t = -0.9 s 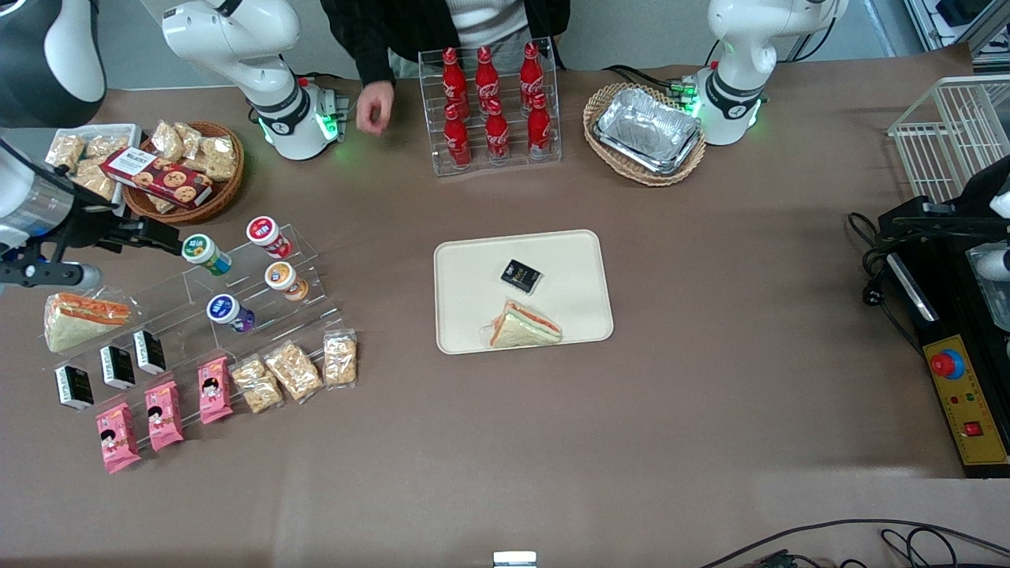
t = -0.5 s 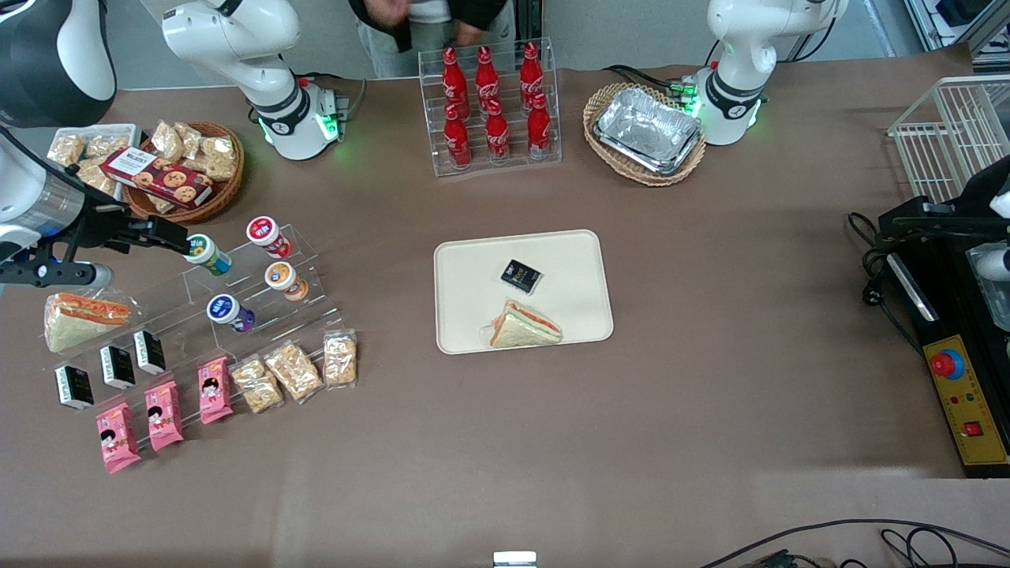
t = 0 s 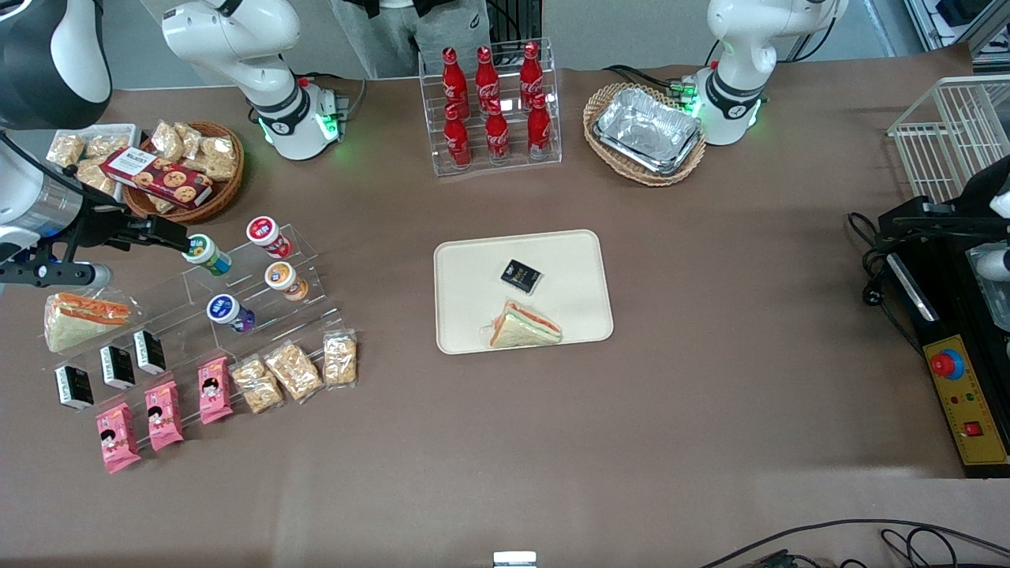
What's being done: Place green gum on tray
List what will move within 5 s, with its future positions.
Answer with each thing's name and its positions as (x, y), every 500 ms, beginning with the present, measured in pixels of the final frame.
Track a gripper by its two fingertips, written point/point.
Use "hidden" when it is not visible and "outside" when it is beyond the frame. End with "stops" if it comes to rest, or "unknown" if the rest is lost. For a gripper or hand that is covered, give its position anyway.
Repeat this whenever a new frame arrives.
green gum bottle: (205, 254) (205, 254) (205, 254) (205, 254) (205, 254) (205, 254) (207, 256) (205, 258) (158, 226) (156, 197) (275, 206)
gripper: (133, 245)/(187, 246) (133, 228)/(184, 230) (141, 206)/(185, 208) (132, 217)/(180, 217) (147, 229)/(194, 230) (180, 250)/(223, 250) (187, 252)/(222, 253) (196, 255)/(221, 256) (146, 224)/(174, 225) (109, 185)/(143, 185) (262, 184)/(293, 190)

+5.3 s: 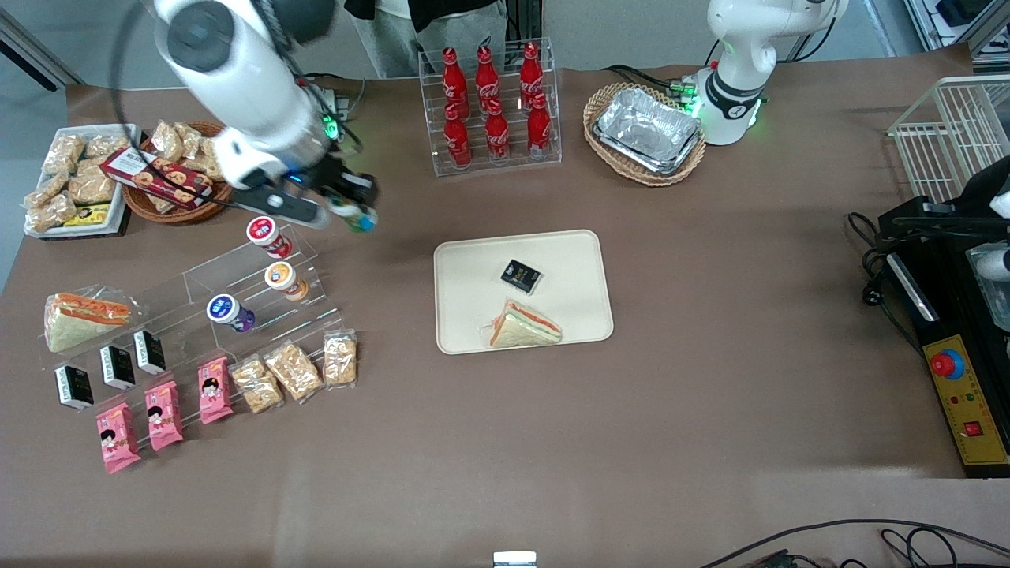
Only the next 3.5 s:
green gum bottle: (357, 216) (420, 255) (450, 272) (459, 269) stops
gripper: (336, 200)/(366, 208) (416, 251)/(442, 258) (437, 264)/(461, 269) (448, 260)/(471, 264) (449, 260)/(472, 265) (441, 258)/(478, 265) (403, 245)/(445, 254) (287, 246)/(334, 253)

